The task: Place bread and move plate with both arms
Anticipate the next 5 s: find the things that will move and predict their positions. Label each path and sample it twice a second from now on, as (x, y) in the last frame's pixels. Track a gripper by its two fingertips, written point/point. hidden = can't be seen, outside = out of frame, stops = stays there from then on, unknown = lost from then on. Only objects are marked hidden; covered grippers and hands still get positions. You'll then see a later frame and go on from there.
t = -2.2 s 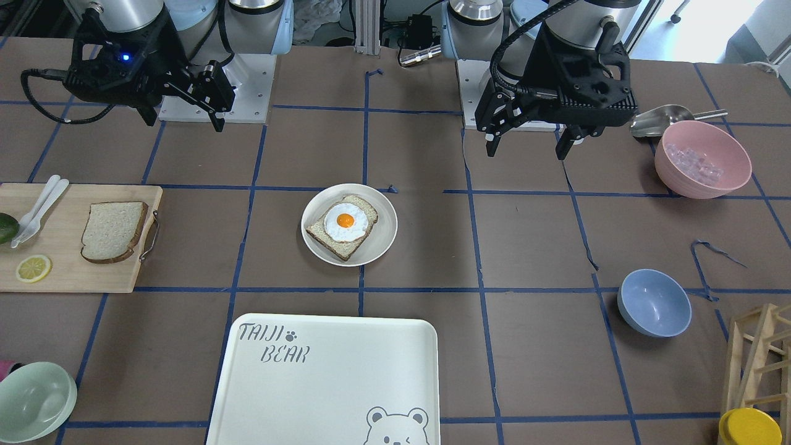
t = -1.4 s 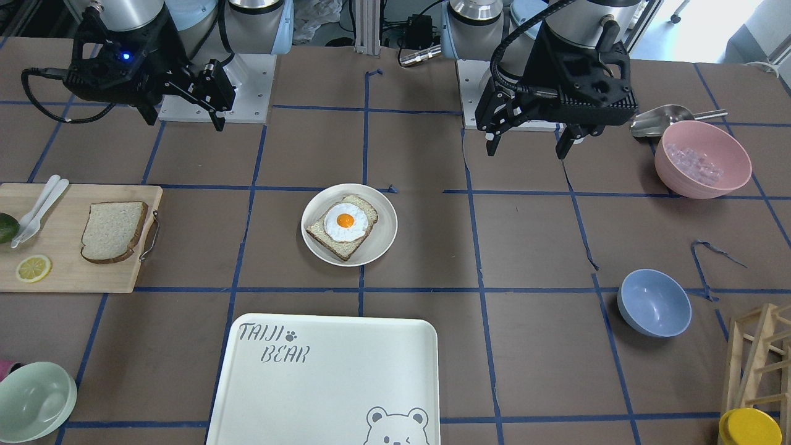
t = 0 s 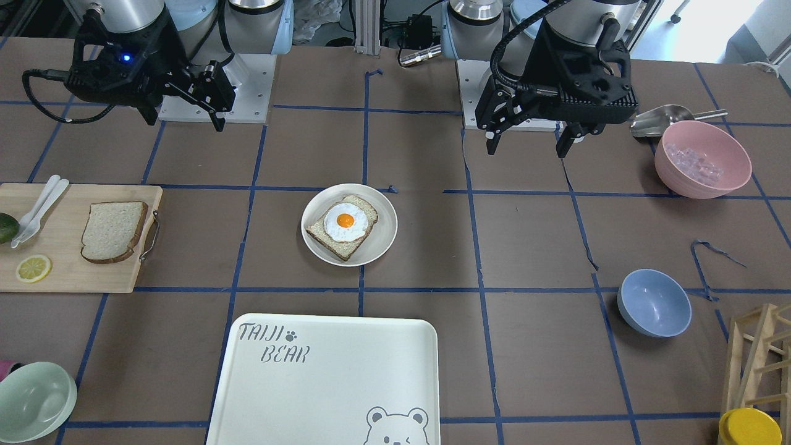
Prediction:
robot's right gripper: (219, 127)/(157, 122) (219, 130)/(157, 125) (220, 142)/(159, 137) (192, 180)/(140, 174) (147, 216)/(108, 208) (142, 243)/(106, 235) (141, 250)/(109, 243) (138, 253)/(109, 247) (139, 251)/(113, 245) stops

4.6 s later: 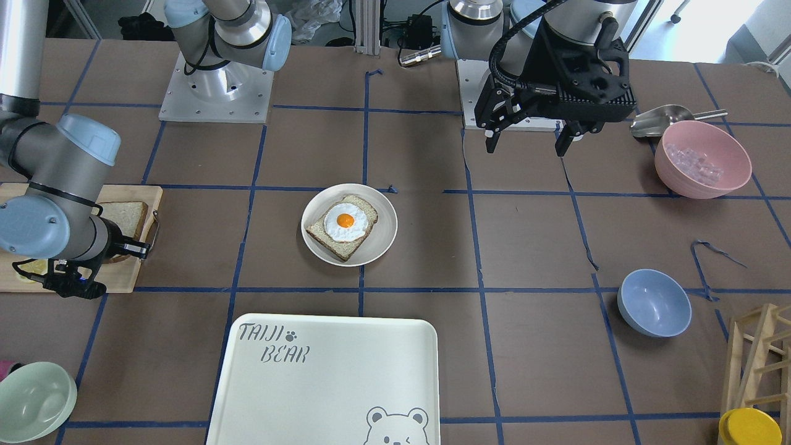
plain bread slice: (112, 231) (112, 231) (111, 230) (101, 224) (100, 219) (143, 219) (233, 219) (323, 219) (346, 218) stops
robot's right gripper: (140, 249)/(117, 243) (137, 245)/(118, 240) (130, 241)/(127, 241) (122, 234)/(120, 233) (102, 223)/(100, 223) (166, 223)/(164, 223) (278, 215)/(277, 215) (339, 215)/(337, 214) (353, 222)/(351, 222) (362, 230)/(361, 229) (372, 220)/(370, 219)

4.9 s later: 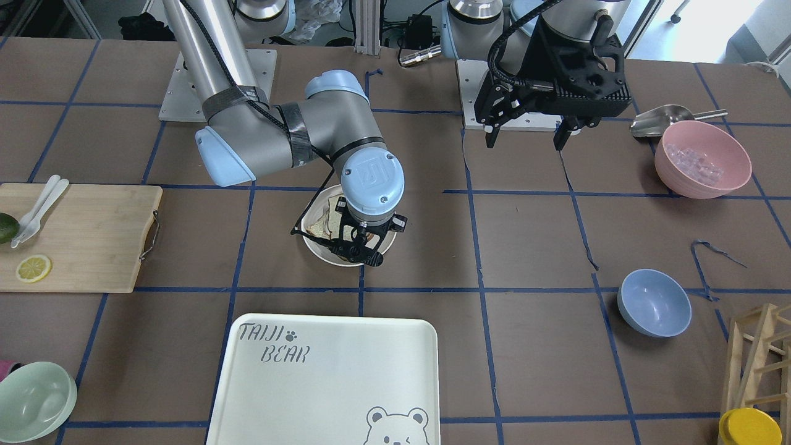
robot's left gripper: (553, 146)/(492, 144) (546, 156)/(487, 154) (541, 171)/(484, 169) (512, 180)/(461, 179) (454, 183)/(411, 182) (432, 194)/(395, 196) (419, 204)/(385, 208) (414, 214)/(385, 217) (400, 218)/(397, 219) (399, 221)/(395, 221) (391, 222)/(389, 222)
robot's right gripper: (371, 222)/(370, 222) (381, 226)/(360, 219) (364, 235)/(317, 224) (301, 211)/(246, 208) (260, 174)/(200, 177) (226, 166)/(162, 169) (223, 159)/(158, 162) (222, 153)/(156, 156) (215, 155)/(149, 157) stops

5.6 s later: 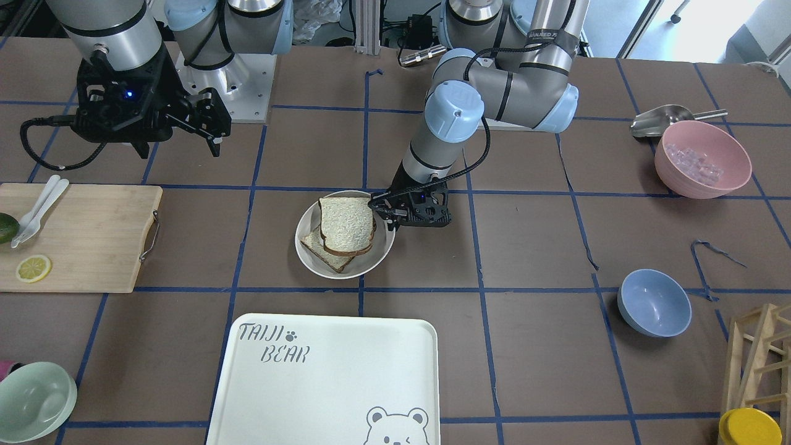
plain bread slice: (346, 225) (339, 245) (333, 282) (330, 326) (334, 353) (339, 380) stops
round white plate: (345, 235) (336, 254) (329, 292) (325, 336) (329, 362) (334, 388) stops
bread slice with fried egg: (337, 237) (329, 258) (321, 295) (317, 339) (322, 365) (327, 392) stops
robot's left gripper: (392, 227)/(390, 227) (390, 246)/(389, 246) (386, 279)/(384, 278) (381, 331)/(379, 331) (381, 369)/(379, 369) (390, 377)/(388, 378) (393, 377)/(390, 377) (419, 345)/(376, 348) (452, 220)/(397, 219) (506, 136)/(448, 133) (540, 135)/(481, 132)

